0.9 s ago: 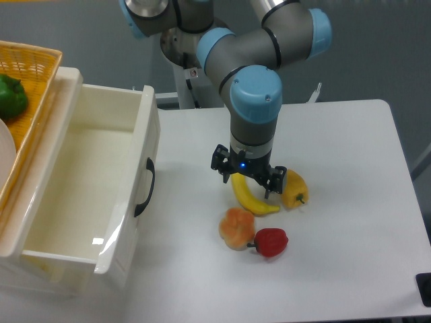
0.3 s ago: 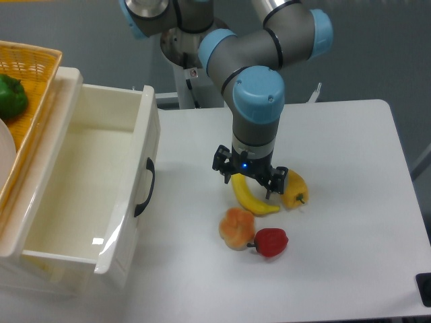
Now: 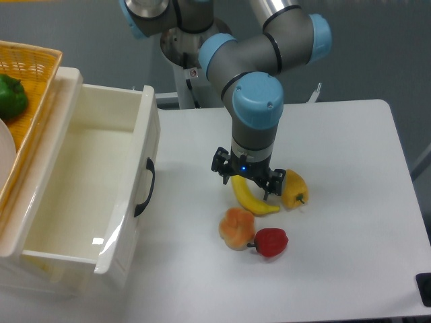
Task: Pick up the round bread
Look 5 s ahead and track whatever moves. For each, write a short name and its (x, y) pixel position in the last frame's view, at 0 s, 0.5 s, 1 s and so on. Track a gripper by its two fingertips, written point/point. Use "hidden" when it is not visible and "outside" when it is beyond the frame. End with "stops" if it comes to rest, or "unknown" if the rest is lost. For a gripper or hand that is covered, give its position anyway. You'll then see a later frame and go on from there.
gripper: (263, 195)/(226, 181) (260, 199)/(224, 185) (259, 207)/(224, 193) (250, 209)/(217, 194) (244, 211)/(212, 196) (242, 219)/(210, 204) (239, 223)/(209, 207) (240, 222)/(209, 207) (236, 221)/(214, 210) (229, 219)/(221, 215) (227, 218)/(226, 217)

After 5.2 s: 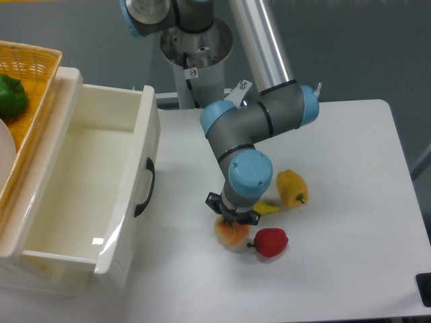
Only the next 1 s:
round orange-brown bread roll: (232, 227) (230, 220) (225, 206)
gripper: (229, 219)/(228, 219) (227, 211)/(226, 211) (221, 196)/(220, 196)

